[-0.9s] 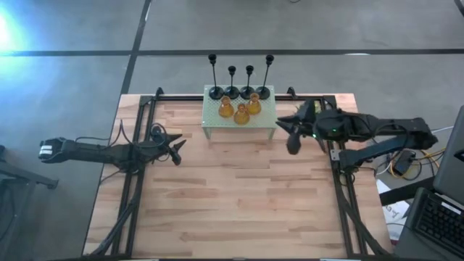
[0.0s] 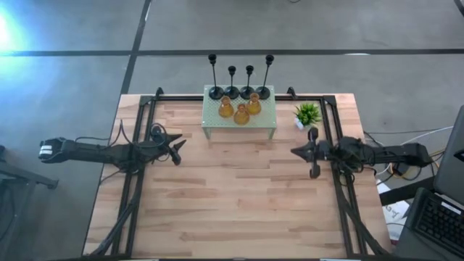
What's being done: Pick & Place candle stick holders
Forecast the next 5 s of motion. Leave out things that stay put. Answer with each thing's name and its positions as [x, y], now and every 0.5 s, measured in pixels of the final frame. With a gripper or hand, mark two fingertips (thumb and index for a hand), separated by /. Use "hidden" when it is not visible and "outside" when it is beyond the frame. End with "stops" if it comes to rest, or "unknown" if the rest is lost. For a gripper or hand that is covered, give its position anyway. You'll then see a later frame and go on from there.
human hand: outside outside outside outside outside outside outside outside [440, 248]/[429, 235] [435, 248]/[423, 234] [429, 248]/[415, 232]
robot's left gripper: [182, 135]/[186, 140] [182, 135]/[186, 140] [182, 135]/[186, 140] [178, 129]/[182, 133] [184, 145]/[184, 152] stops

